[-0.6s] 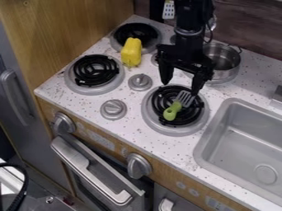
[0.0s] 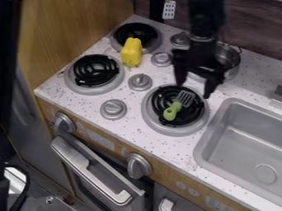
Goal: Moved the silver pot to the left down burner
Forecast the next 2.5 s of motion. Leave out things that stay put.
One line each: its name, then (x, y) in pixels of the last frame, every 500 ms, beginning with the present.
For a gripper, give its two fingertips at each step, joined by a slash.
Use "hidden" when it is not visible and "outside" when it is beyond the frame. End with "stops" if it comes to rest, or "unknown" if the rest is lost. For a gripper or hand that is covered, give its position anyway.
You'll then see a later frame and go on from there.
silver pot: (216, 61) (216, 61) (216, 61) (207, 62) (162, 65) (117, 68)
black robot gripper: (180, 85)/(206, 98) (213, 68)/(236, 81) (225, 67)/(247, 81) (211, 73)/(228, 89) (173, 72)/(184, 83) (134, 72)/(140, 77)

